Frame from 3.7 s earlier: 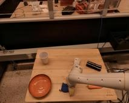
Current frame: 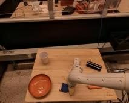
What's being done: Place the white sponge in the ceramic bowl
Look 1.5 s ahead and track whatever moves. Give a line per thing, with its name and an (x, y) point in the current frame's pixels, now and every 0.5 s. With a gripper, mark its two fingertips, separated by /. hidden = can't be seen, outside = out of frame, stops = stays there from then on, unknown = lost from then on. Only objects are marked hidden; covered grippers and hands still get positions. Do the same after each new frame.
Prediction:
robot's right gripper: (69, 92)/(67, 81) (68, 87)/(68, 84) (69, 86)/(68, 85) (67, 86)/(67, 85)

